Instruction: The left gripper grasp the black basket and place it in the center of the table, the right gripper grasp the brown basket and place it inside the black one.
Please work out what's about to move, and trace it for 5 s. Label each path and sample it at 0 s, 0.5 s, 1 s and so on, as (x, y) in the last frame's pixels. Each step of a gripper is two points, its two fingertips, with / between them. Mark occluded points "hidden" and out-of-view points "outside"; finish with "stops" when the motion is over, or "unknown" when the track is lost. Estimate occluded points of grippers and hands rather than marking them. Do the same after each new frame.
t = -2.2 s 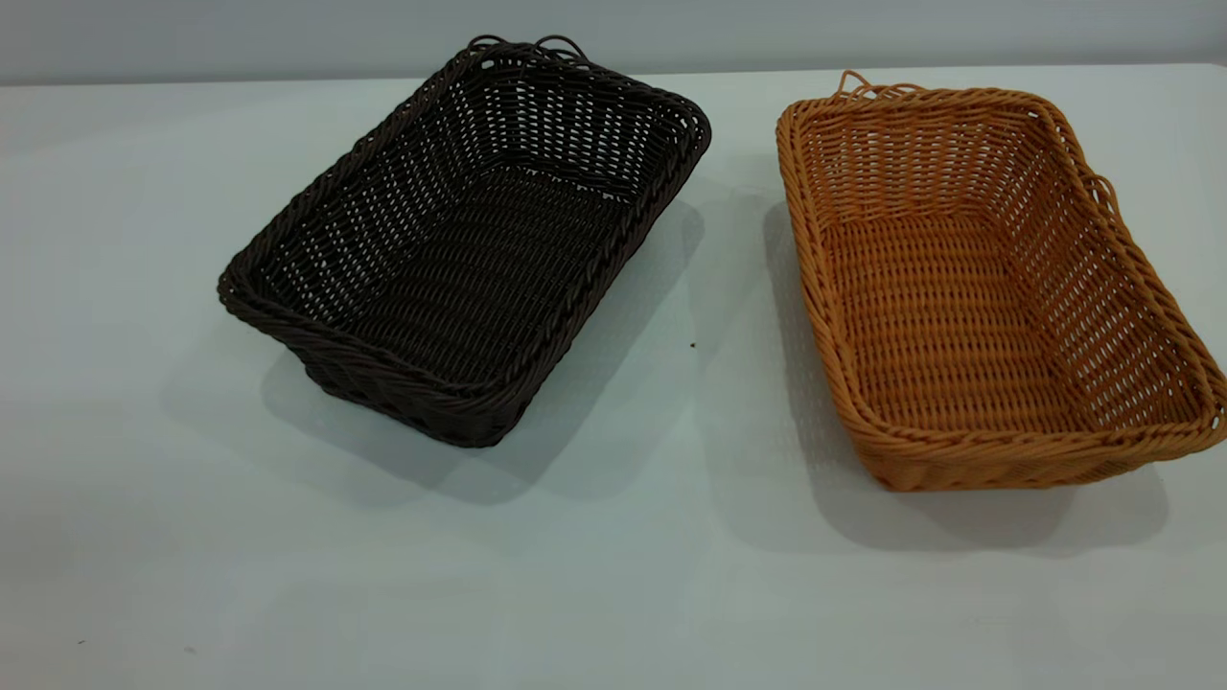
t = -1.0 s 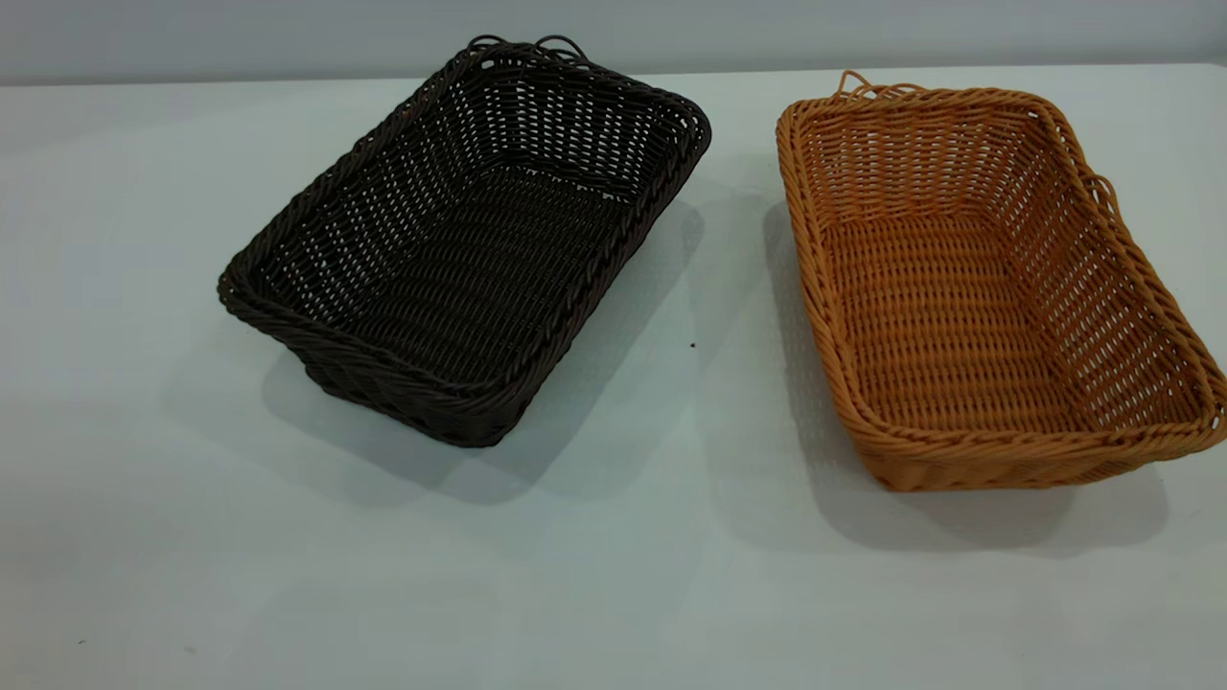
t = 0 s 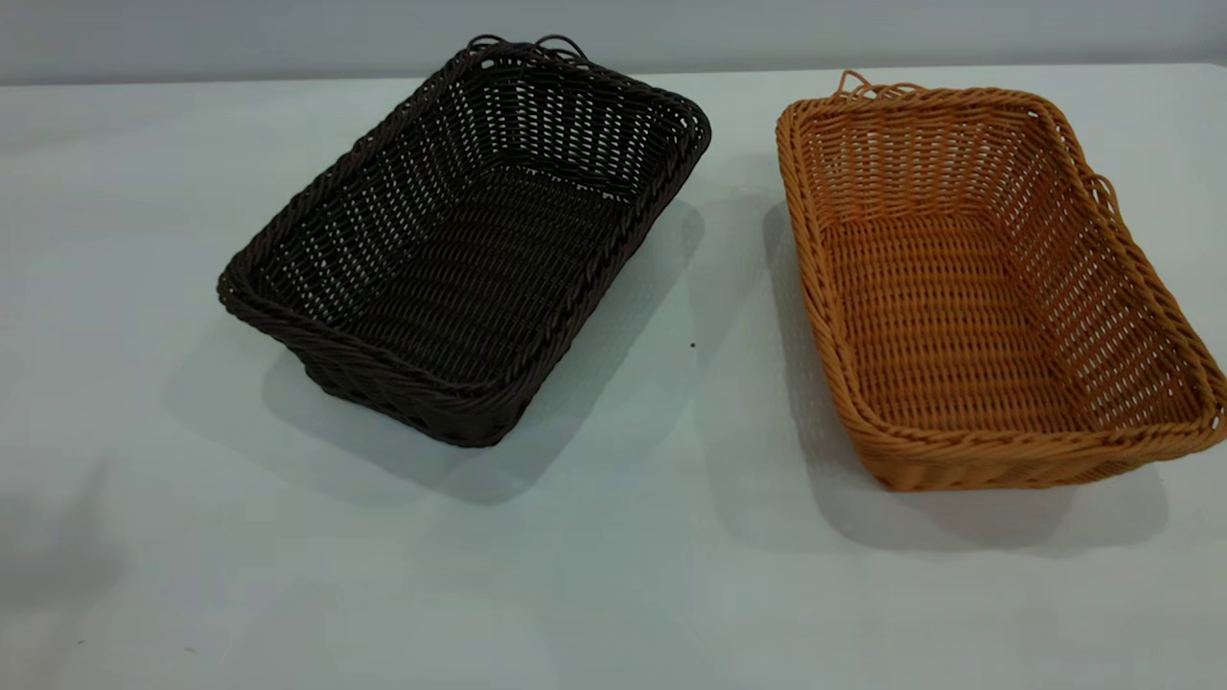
black wicker basket: (466, 245) (466, 245) (466, 245) (473, 246) (458, 189) (410, 60) (409, 66) (416, 98) (423, 129) (518, 235) (617, 346)
brown wicker basket: (987, 288) (987, 288) (987, 288) (987, 288) (987, 288) (987, 288) (991, 278) (1013, 218) (1036, 158) (1077, 80) (1102, 25)
robot's left gripper: outside outside (302, 49)/(379, 61) (348, 191)/(415, 205) (399, 200)/(408, 203) outside/(341, 2) (330, 1)/(340, 4) (329, 4)/(339, 7) (333, 3)/(341, 9) (542, 89)/(544, 97) (630, 240)/(628, 249)
robot's right gripper: outside outside outside outside (1130, 269)/outside (978, 369)/(1058, 465) (959, 420)/(1031, 497) (1028, 424)/(1043, 438) (1163, 299)/(1172, 307) outside outside

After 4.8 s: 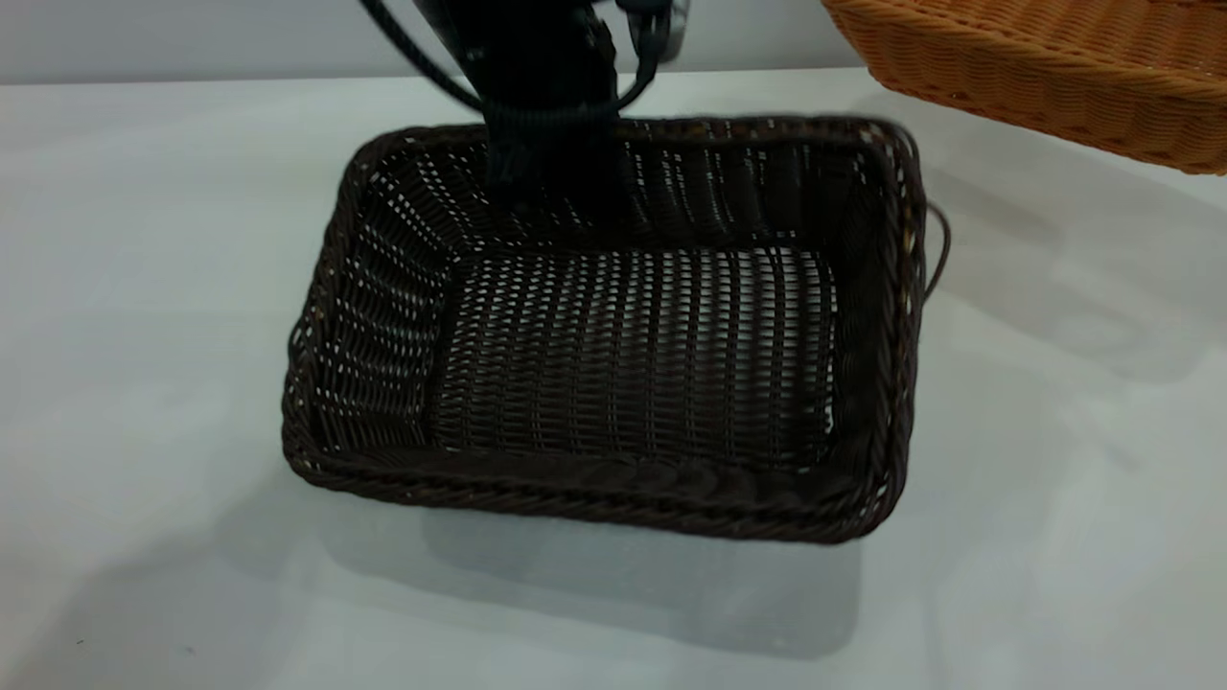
black wicker basket: (610, 328) (628, 374) (629, 376) (625, 374) (622, 372) (613, 369) (603, 366) (597, 359) stops
brown wicker basket: (1108, 27) (1093, 23) (1012, 15) (843, 108) (673, 200) (623, 248) (610, 281) stops
robot's left gripper: (626, 210)/(624, 219) (634, 229)/(631, 259) (546, 48)/(575, 93) outside outside outside outside outside outside stops
robot's right gripper: outside outside outside (1009, 71)/(1017, 80) (939, 185)/(948, 192) (852, 235)/(861, 241) (830, 262)/(885, 297) outside/(937, 13) outside stops

